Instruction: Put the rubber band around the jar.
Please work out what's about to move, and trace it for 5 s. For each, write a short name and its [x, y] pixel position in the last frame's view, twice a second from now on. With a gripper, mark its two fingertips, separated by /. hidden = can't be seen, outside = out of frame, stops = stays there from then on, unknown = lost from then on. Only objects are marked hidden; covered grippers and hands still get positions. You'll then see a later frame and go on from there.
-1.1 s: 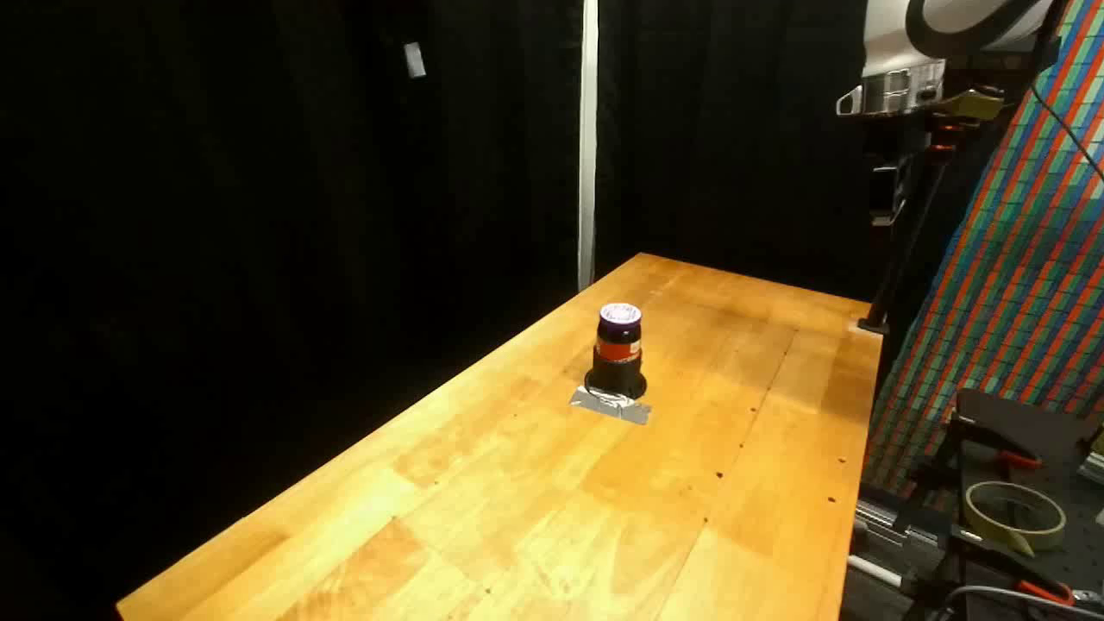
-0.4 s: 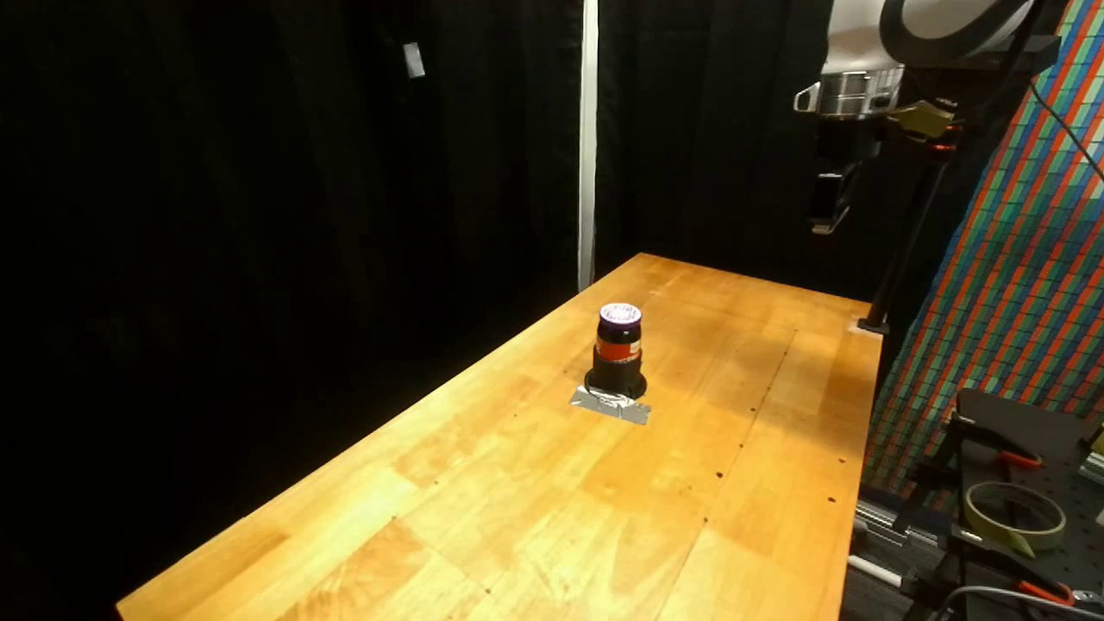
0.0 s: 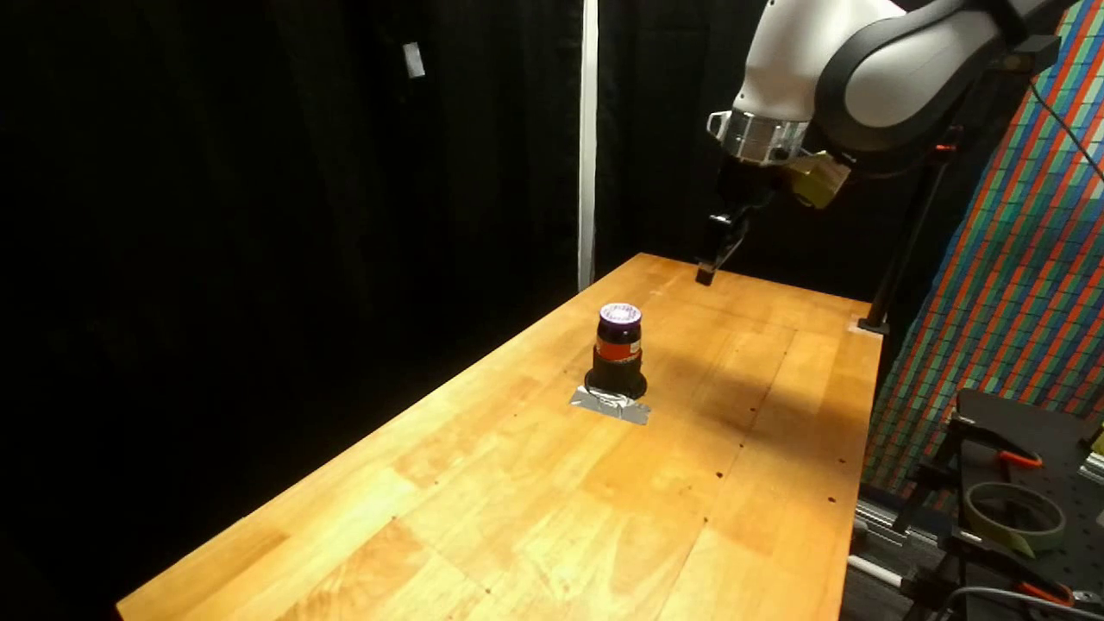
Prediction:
white rubber band: [700, 283] [629, 304] [599, 317] [592, 330] [593, 335] [599, 336] [610, 338] [615, 337] [621, 336] [627, 336] [632, 336]
gripper: [727, 258]/[707, 281] [655, 278]/[632, 301] [625, 295]/[601, 316] [618, 311]/[593, 331] [615, 318]/[589, 337] [622, 323]/[596, 342] [640, 333]/[614, 352] [649, 335]/[623, 355] [651, 342]/[634, 356] [662, 347]/[653, 354] [680, 355]/[675, 360]

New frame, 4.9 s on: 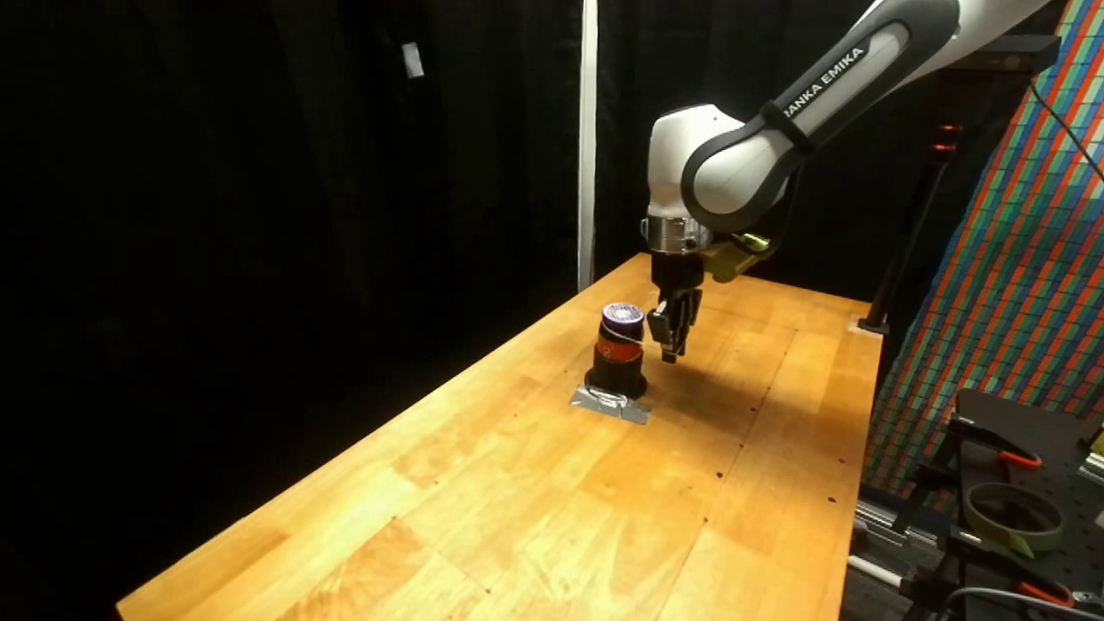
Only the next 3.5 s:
gripper: [679, 353]/[670, 361] [676, 352]/[675, 352] [652, 339]/[652, 340] [642, 332]/[642, 332] [645, 313]/[645, 313] [656, 317]/[656, 317] [662, 310]/[661, 310] unknown

